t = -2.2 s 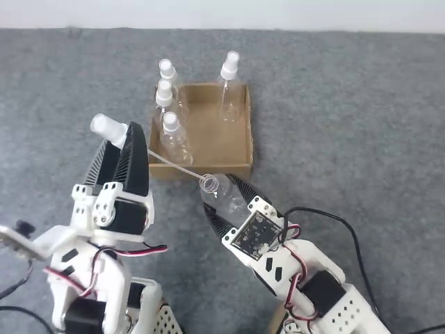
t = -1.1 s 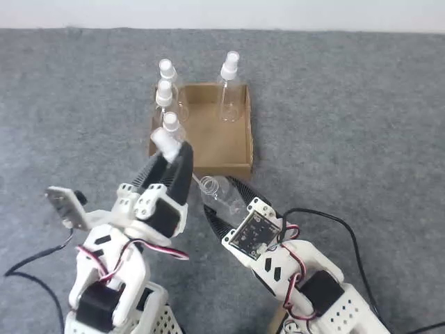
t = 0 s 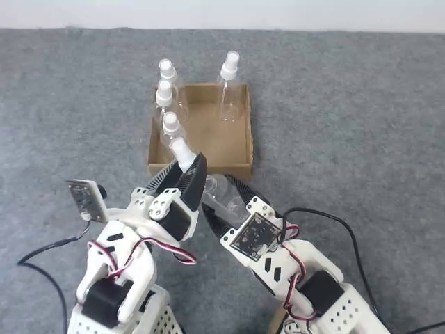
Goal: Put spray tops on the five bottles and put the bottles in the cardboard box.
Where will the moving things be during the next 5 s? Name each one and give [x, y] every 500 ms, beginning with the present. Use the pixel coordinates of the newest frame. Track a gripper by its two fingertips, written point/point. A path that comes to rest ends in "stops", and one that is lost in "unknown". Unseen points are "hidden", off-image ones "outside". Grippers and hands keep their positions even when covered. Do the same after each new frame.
white spray top: [186, 158] [194, 166] [202, 173] [206, 175] stops
left gripper: [182, 157]/[202, 154] [190, 164]/[211, 164] [198, 173]/[224, 175] [199, 173]/[232, 178] [189, 167]/[227, 172] [178, 164]/[217, 164] [163, 157]/[201, 154] [141, 148]/[169, 142] [139, 150]/[148, 148] [149, 154]/[154, 154] [169, 159]/[173, 159]

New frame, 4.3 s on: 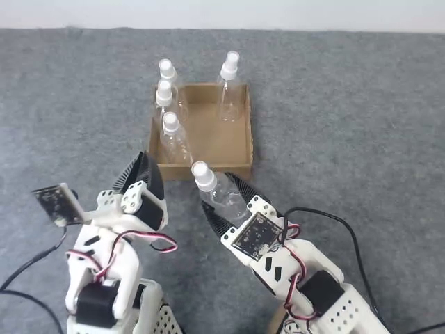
clear plastic bottle: [225, 196] [226, 195] [228, 194] [229, 195] [229, 197] [226, 197] [226, 196] [227, 194] [227, 192] [227, 185] [222, 174]
white spray top: [204, 177] [207, 177] [209, 176] [212, 178] [214, 183] [211, 186] [212, 185] [213, 183] [214, 181] [215, 175] [209, 163]
left gripper: [141, 152]/[146, 152] [161, 157]/[166, 157] [181, 163]/[185, 162] [193, 166]/[197, 166] [195, 166]/[199, 166] [179, 157]/[184, 157] [137, 155]/[142, 154] [98, 161]/[102, 160] [100, 167]/[104, 166] [100, 162]/[104, 161] [100, 162]/[104, 161]
right gripper: [202, 202]/[225, 173] [203, 201]/[227, 172] [205, 200]/[229, 171] [205, 200]/[230, 171] [205, 201]/[228, 172] [202, 201]/[226, 173] [203, 200]/[227, 172] [204, 199]/[229, 170] [205, 197]/[229, 168] [204, 191]/[230, 161] [198, 181]/[225, 150]

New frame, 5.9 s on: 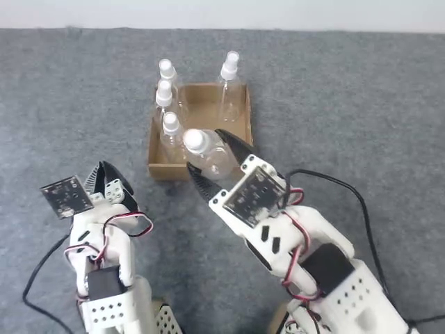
clear plastic bottle: [212, 154] [223, 130] [227, 121] [224, 123] [221, 125] [227, 126] [229, 126] [227, 128] stops
white spray top: [197, 142] [216, 107] [225, 95] [221, 97] [218, 100] [225, 101] [228, 101] [226, 103] [223, 105] [221, 107] [226, 107]
right gripper: [187, 163]/[216, 129] [201, 132]/[232, 109] [207, 120]/[239, 102] [205, 122]/[236, 106] [204, 124]/[234, 109] [212, 124]/[241, 110] [214, 124]/[243, 111] [213, 126]/[242, 112] [210, 128]/[239, 114] stops

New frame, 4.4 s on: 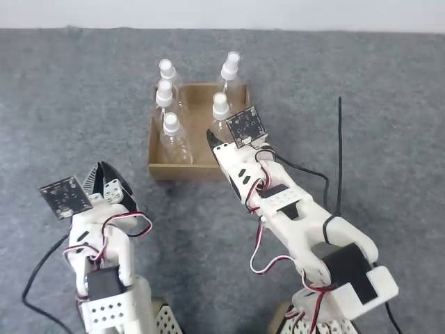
clear plastic bottle: [223, 131] [226, 131] [230, 131] [232, 132] [233, 134] [235, 136] [233, 138] [233, 138] [232, 140] stops
white spray top: [220, 107] [225, 107] [229, 107] [232, 107] [234, 109] [236, 112] [234, 114] [234, 114] [230, 116] stops
right gripper: [208, 129]/[236, 115] [210, 129]/[239, 116] [213, 128]/[241, 117] [215, 129]/[243, 119] [217, 135]/[244, 124] [219, 140]/[246, 128] [216, 143]/[245, 130] [218, 148]/[245, 133] [221, 150]/[242, 138] [222, 151]/[231, 147] [224, 153]/[233, 150]

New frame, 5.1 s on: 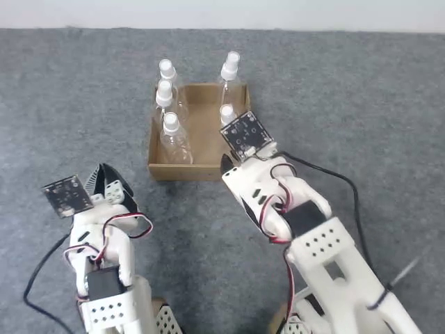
left gripper: [99, 164]/[104, 164] [113, 161]/[118, 161] [113, 161]/[118, 161] [113, 161]/[118, 161] [114, 162]/[119, 162] stops
right gripper: [225, 154]/[233, 150] [229, 153]/[238, 148] [250, 142]/[257, 138] [260, 142]/[267, 139] [273, 141]/[281, 138] [277, 143]/[285, 140] [296, 141]/[305, 139] [319, 150]/[328, 149] [334, 162]/[341, 163] [326, 178]/[332, 179] [317, 185]/[324, 185]

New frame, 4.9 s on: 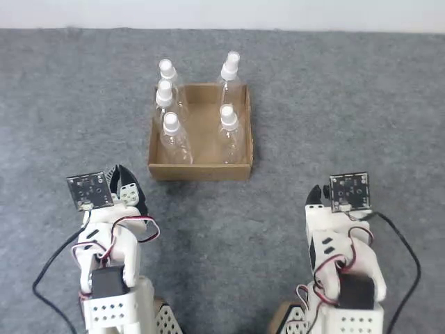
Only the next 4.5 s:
left gripper: [115, 165]/[120, 165] [118, 166]/[123, 166] [130, 170]/[135, 170] [141, 176]/[145, 176] [148, 180]/[153, 180] [158, 189]/[163, 189] [161, 198]/[166, 198] [162, 206]/[167, 208] stops
right gripper: [318, 185]/[325, 186] [314, 184]/[321, 185] [314, 184]/[320, 185] [312, 192]/[319, 192] [305, 202]/[312, 202] [302, 217]/[310, 217] [302, 223]/[309, 223] [302, 227]/[309, 227] stops

